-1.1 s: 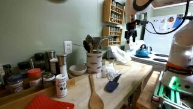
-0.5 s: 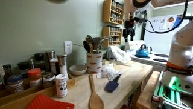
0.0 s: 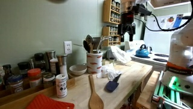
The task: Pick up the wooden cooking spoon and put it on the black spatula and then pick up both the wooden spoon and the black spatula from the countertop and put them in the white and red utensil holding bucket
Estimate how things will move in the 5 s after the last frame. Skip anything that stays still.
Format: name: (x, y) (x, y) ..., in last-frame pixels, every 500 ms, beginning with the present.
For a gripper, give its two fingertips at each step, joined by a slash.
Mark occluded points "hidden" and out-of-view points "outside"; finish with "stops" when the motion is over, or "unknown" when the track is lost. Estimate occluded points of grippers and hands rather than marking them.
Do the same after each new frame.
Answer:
gripper: (130, 42)/(123, 42) (125, 44)/(116, 45) (125, 44)/(116, 45) (122, 55)/(113, 57) (116, 67)/(105, 71) (112, 69)/(100, 72) (104, 76)/(94, 80) (98, 81)/(86, 85) (92, 85)/(86, 87) (96, 81)/(85, 85) (94, 83)/(89, 85)

